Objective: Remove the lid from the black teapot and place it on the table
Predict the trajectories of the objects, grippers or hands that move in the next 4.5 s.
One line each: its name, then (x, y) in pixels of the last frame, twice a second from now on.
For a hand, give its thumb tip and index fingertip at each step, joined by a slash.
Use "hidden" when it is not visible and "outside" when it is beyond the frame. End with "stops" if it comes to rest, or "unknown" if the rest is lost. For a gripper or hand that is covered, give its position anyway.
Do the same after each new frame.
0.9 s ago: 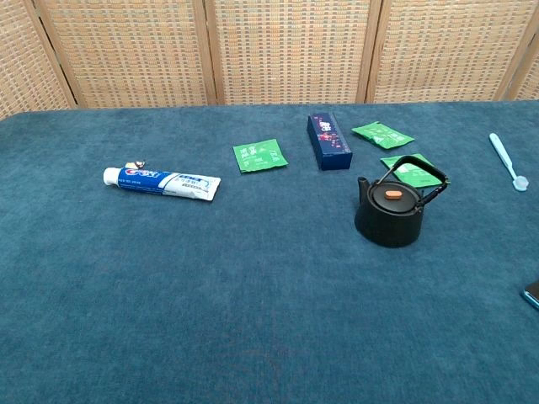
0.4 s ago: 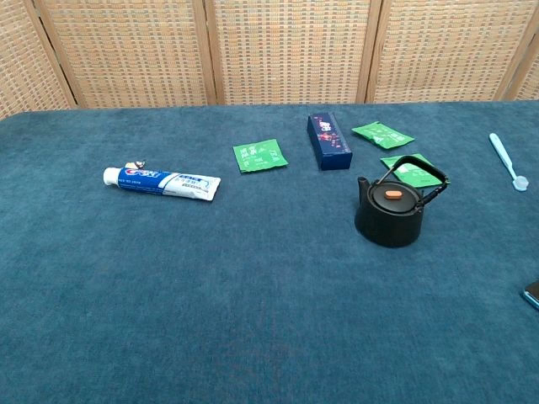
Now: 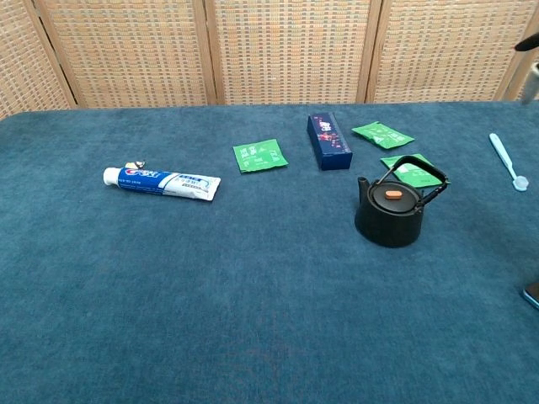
black teapot lid with orange knob: (393, 197) (393, 197) (393, 197) (393, 197) (393, 197) (392, 197) (385, 181) (355, 184) (333, 228) (331, 237)
five-fingered robot hand: (537, 130)/(525, 102) (450, 151)/(439, 127) (412, 179)/(405, 162) (402, 192)/(395, 180) (395, 199)/(389, 187) (391, 197)/(388, 189) (385, 178)/(381, 172) (357, 181)/(351, 173) (333, 227)/(326, 219) (343, 237)/(309, 189)

